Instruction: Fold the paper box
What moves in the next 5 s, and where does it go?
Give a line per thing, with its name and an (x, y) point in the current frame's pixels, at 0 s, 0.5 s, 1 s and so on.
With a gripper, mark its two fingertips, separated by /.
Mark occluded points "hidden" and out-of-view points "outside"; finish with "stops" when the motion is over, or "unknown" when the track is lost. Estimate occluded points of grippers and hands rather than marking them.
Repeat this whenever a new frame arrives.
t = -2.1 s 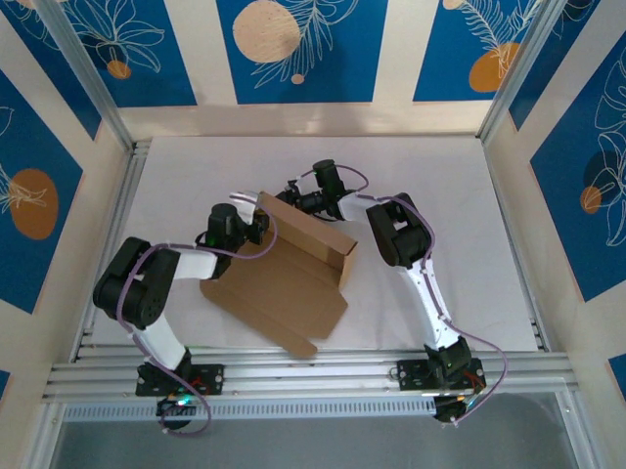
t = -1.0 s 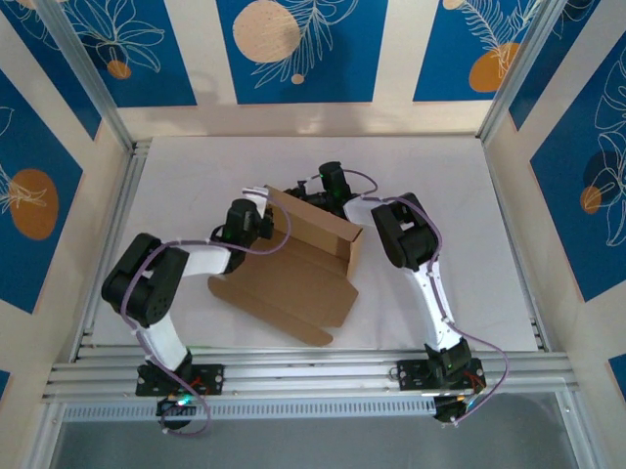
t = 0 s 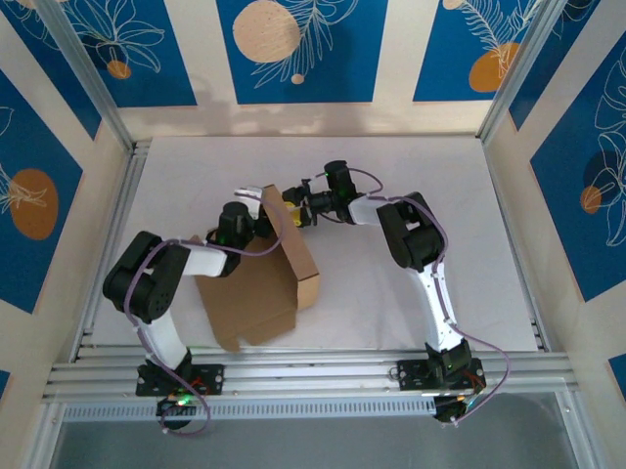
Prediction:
brown cardboard box: (256, 267) (298, 254) (286, 257) (286, 257) (285, 255) (291, 246) (270, 266) (264, 272) (270, 262) (277, 251) (275, 243)
robot's left gripper: (258, 205)/(274, 208) (270, 210)/(272, 211) (262, 209)/(281, 213) (238, 208)/(264, 207) (227, 207)/(258, 201) (224, 216)/(255, 210) (215, 181)/(250, 179) (200, 188)/(238, 185) (172, 185)/(211, 177) (162, 178)/(201, 167) (214, 233)/(241, 215)
robot's right gripper: (274, 205)/(279, 218) (286, 189)/(293, 203) (300, 181)/(315, 193) (320, 187)/(325, 188) (318, 214)/(322, 215) (333, 205)/(337, 206) (332, 257)/(339, 260) (313, 204)/(319, 205) (306, 213)/(310, 214) (330, 240)/(335, 242) (318, 262)/(324, 264)

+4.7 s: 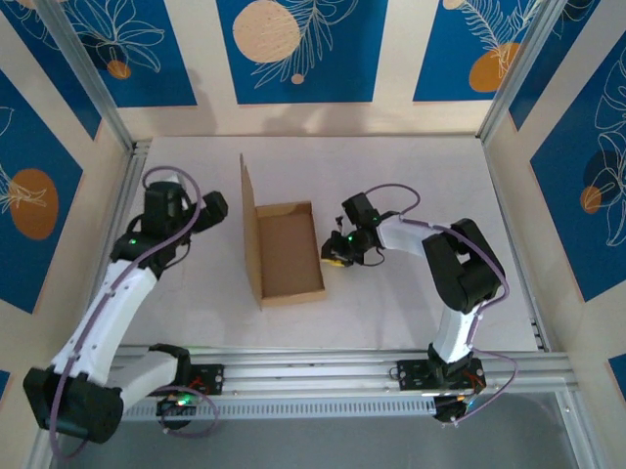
brown cardboard box: (280, 246) (275, 239) (284, 230) (290, 224) (290, 223) (287, 217) (284, 201) (286, 196) (288, 200) (300, 199) (309, 195)
robot's left gripper: (184, 216)/(217, 201) (240, 201)/(265, 184) (221, 155)/(250, 143) (182, 201)/(210, 181) (178, 211)/(212, 206) (181, 204)/(215, 201) (183, 198)/(217, 197) (163, 177)/(196, 169) (201, 158)/(224, 149) (216, 181)/(234, 171) (217, 188)/(237, 175)
robot's right gripper: (324, 257)/(330, 260) (294, 273)/(303, 275) (289, 225)/(307, 229) (355, 160)/(381, 163) (345, 182)/(362, 163) (337, 185)/(345, 171) (330, 185)/(330, 184) (350, 182)/(350, 181) (348, 189)/(348, 188) (354, 176)/(355, 175) (356, 167)/(356, 166)

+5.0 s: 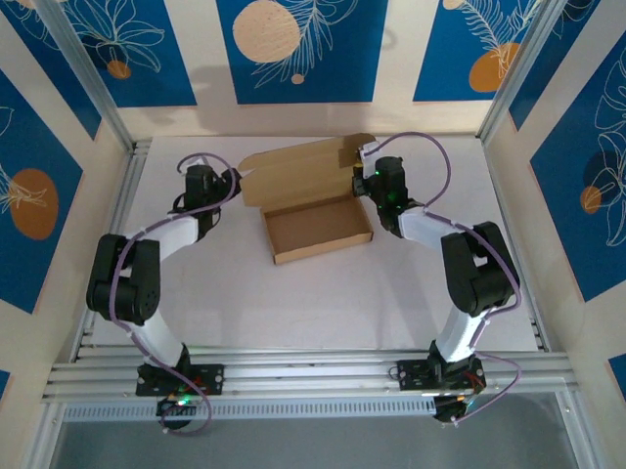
brown cardboard box: (309, 195) (305, 199) (291, 215) (291, 213) (291, 211) (294, 209) (297, 207) (302, 209) (306, 217) (304, 218) (299, 212)
robot's left gripper: (217, 188)/(237, 175) (212, 175)/(237, 169) (187, 168)/(214, 166) (175, 173)/(198, 173) (208, 184)/(229, 195) (222, 181)/(240, 193) (227, 182)/(231, 185) (240, 204)/(246, 209) (246, 216)/(259, 232) (233, 219)/(248, 234) (242, 210)/(248, 216)
robot's right gripper: (356, 167)/(357, 166) (357, 170)/(358, 170) (346, 184)/(346, 183) (349, 186)/(349, 185) (348, 184)/(348, 183) (347, 185)/(347, 184) (350, 181)/(350, 180) (358, 171)/(358, 170) (346, 180)/(346, 179) (356, 178)/(356, 177) (354, 179)/(354, 178)

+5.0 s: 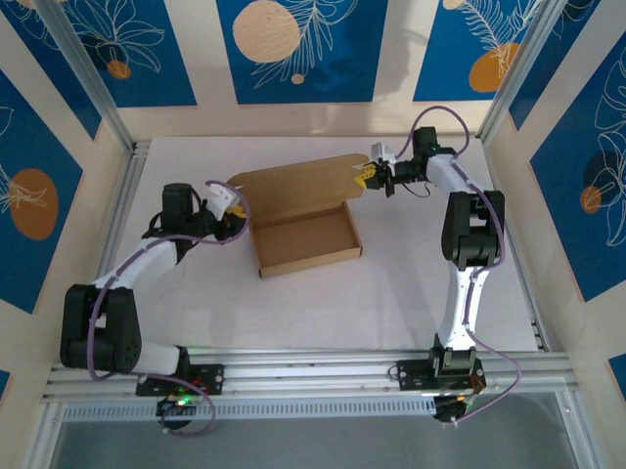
brown cardboard box: (299, 212) (297, 208) (297, 210) (295, 209) (285, 203) (288, 207) (298, 217) (302, 217) (304, 223) (306, 232) (307, 240)
robot's left gripper: (242, 210)/(248, 217) (222, 197)/(235, 208) (217, 188)/(233, 203) (236, 194)/(238, 197) (234, 195)/(234, 196) (241, 203)/(241, 203) (245, 210)/(246, 210) (250, 217)/(250, 217) (254, 217)/(254, 217) (254, 226)/(255, 226) (255, 238)/(256, 238)
robot's right gripper: (354, 179)/(354, 178) (353, 180)/(353, 179) (354, 181)/(354, 181) (353, 181)/(353, 180) (343, 180)/(343, 179) (345, 184)/(346, 184) (349, 195)/(350, 195) (350, 191)/(351, 191) (353, 192)/(353, 192) (354, 202)/(355, 202) (354, 212)/(355, 212)

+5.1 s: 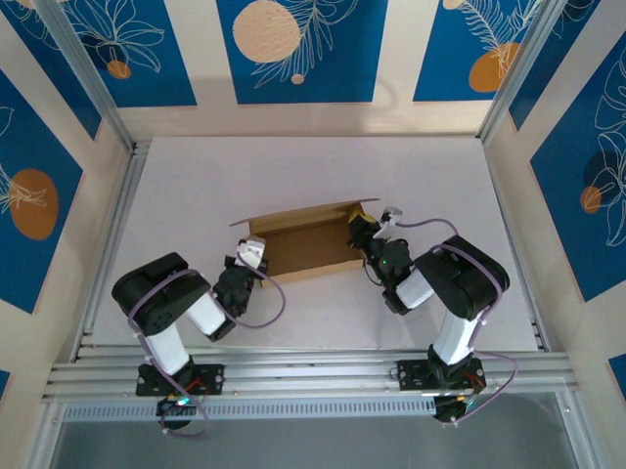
brown cardboard box: (307, 241) (318, 234) (327, 228) (328, 228) (325, 224) (318, 222) (314, 222) (313, 219) (312, 217) (311, 214) (308, 212)
robot's left gripper: (256, 238)/(256, 238) (267, 224)/(268, 224) (277, 222)/(277, 222) (278, 221)/(279, 222) (277, 226)/(283, 229) (285, 252)/(301, 263) (297, 264)/(310, 277) (315, 271)/(325, 287) (276, 225)/(280, 226) (259, 248)/(268, 239) (269, 228)/(273, 218)
robot's right gripper: (354, 213)/(355, 213) (348, 224)/(353, 224) (346, 229)/(359, 229) (344, 199)/(354, 199) (327, 205)/(336, 208) (329, 201)/(337, 205) (328, 200)/(337, 204) (329, 202)/(338, 205) (328, 202)/(337, 206) (325, 203)/(333, 206) (323, 204)/(329, 206)

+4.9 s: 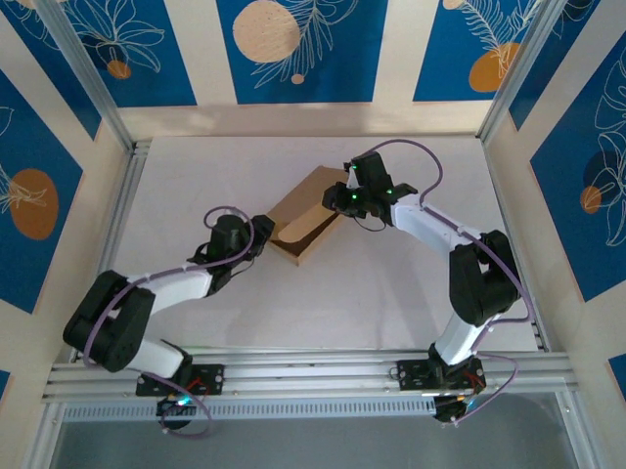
brown cardboard box: (310, 212) (302, 211) (306, 202) (311, 193) (314, 186) (314, 186) (316, 185) (315, 183) (315, 183) (319, 179) (321, 187)
robot's left gripper: (269, 231)/(274, 222) (262, 220)/(265, 210) (263, 210)/(265, 196) (270, 219)/(272, 206) (259, 209)/(264, 198) (261, 214)/(265, 206) (272, 226)/(276, 218) (247, 201)/(267, 200) (273, 215)/(294, 230) (282, 184)/(283, 184) (271, 188)/(272, 188)
robot's right gripper: (323, 203)/(330, 206) (318, 209)/(323, 211) (314, 219)/(318, 221) (308, 237)/(313, 238) (322, 181)/(340, 191) (313, 169)/(323, 179) (309, 170)/(315, 178) (334, 147)/(356, 165) (385, 138)/(402, 160) (379, 145)/(394, 159) (374, 182)/(396, 177)

